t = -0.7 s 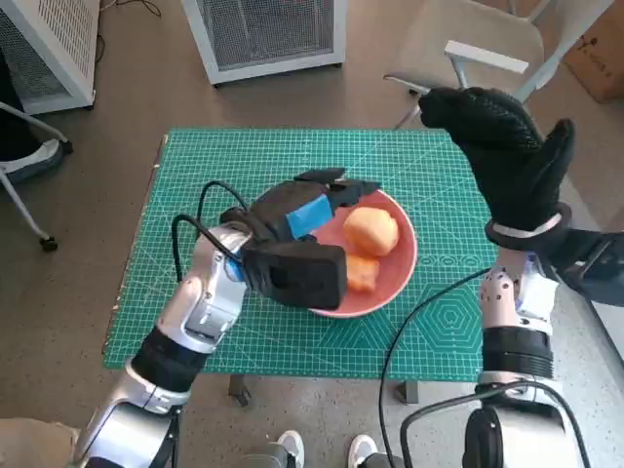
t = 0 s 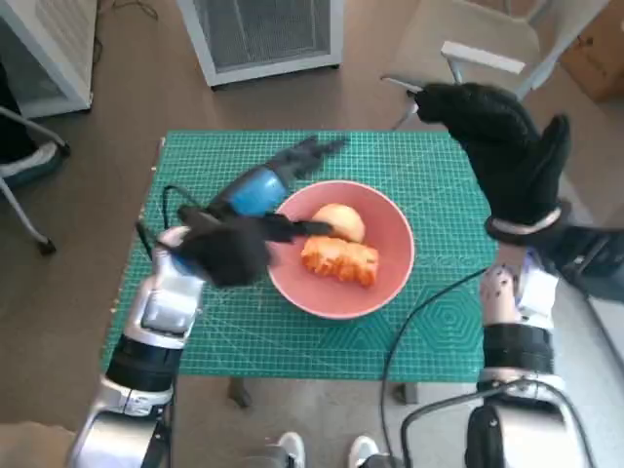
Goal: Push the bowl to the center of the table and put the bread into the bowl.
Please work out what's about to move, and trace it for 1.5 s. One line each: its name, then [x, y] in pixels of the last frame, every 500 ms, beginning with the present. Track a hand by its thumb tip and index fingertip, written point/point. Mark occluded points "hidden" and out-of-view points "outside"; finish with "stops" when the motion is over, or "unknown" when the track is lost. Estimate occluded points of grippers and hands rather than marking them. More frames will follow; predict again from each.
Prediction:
left robot hand: [331, 228]/[347, 140] [259, 122]/[246, 57] [205, 24]/[176, 2] [196, 12]/[164, 0]
right robot hand: [561, 117]/[420, 97] [575, 90]/[427, 70] [585, 65]/[428, 46] [581, 58]/[425, 41]

